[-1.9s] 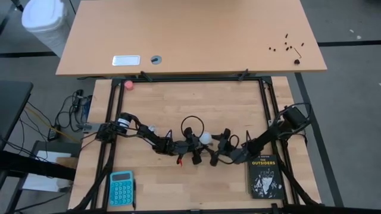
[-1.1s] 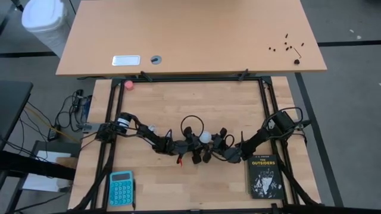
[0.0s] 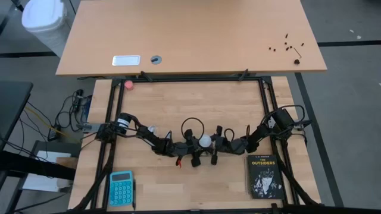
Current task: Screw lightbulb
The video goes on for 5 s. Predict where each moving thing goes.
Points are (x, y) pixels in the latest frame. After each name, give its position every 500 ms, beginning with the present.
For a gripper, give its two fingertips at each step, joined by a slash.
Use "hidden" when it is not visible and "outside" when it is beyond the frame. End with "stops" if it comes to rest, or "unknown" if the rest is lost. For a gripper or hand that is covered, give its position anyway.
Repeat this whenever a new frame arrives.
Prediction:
robot's right gripper: (199, 146)/(200, 140) (201, 150)/(199, 144) (203, 150)/(200, 145) (203, 150)/(197, 146) (200, 148)/(196, 139) (213, 142)/(212, 134) (210, 145)/(212, 136) (204, 144)/(207, 135) (213, 138)/(217, 131) (207, 145)/(209, 137) (206, 141)/(209, 133)

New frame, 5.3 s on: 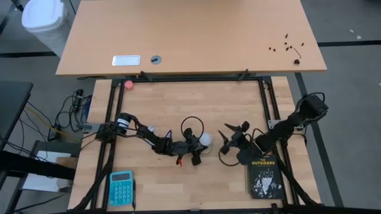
robot's right gripper: (219, 129)/(225, 123) (208, 145)/(210, 137) (205, 146)/(207, 137) (206, 142)/(209, 134) (214, 143)/(217, 135) (206, 146)/(208, 138) (205, 143)/(207, 135) (219, 135)/(223, 128) (211, 143)/(213, 135) (206, 147)/(207, 138) (200, 145)/(202, 136)

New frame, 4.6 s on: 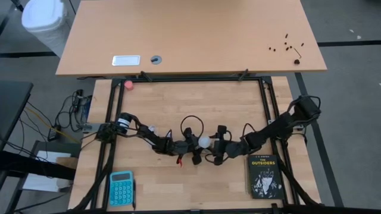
white lightbulb: (204, 142) (208, 139) (212, 137) (215, 134) (227, 128) (234, 124) (234, 124) (233, 127) (233, 129) (233, 132) (231, 139)
robot's left gripper: (205, 139)/(208, 146) (205, 139)/(208, 146) (205, 139)/(207, 146) (204, 137)/(208, 147) (203, 135)/(207, 147) (197, 134)/(201, 147) (193, 133)/(197, 144) (193, 134)/(197, 145) (194, 134)/(197, 145) (194, 134)/(197, 145) (192, 140)/(194, 153)
robot's right gripper: (204, 147)/(205, 138) (200, 144)/(202, 136) (202, 142)/(203, 136) (213, 134)/(215, 128) (224, 131)/(226, 126) (232, 132)/(236, 128) (234, 135)/(238, 132) (234, 138)/(238, 134) (236, 137)/(242, 132) (241, 137)/(247, 130) (235, 138)/(234, 126)

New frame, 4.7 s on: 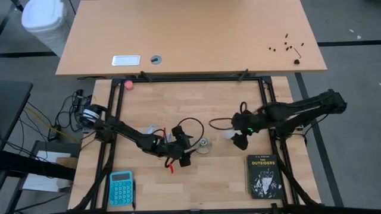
white lightbulb: (232, 134) (231, 142) (231, 150) (233, 156) (239, 162) (239, 162) (237, 161) (238, 162) (240, 162) (238, 162) (236, 161)
robot's left gripper: (193, 136)/(197, 148) (189, 141)/(191, 155) (179, 156)/(174, 170) (166, 149)/(161, 162) (158, 143)/(155, 156) (159, 141)/(155, 153) (159, 141)/(155, 153) (156, 140)/(152, 152) (151, 138)/(148, 150) (149, 131)/(146, 143) (149, 125)/(148, 137)
robot's right gripper: (233, 139)/(236, 131) (241, 141)/(238, 129) (245, 147)/(241, 136) (247, 156)/(242, 145) (245, 154)/(240, 142) (245, 154)/(240, 142) (242, 153)/(238, 141) (241, 154)/(237, 143) (243, 152)/(239, 141) (242, 132)/(241, 121) (240, 116)/(241, 107)

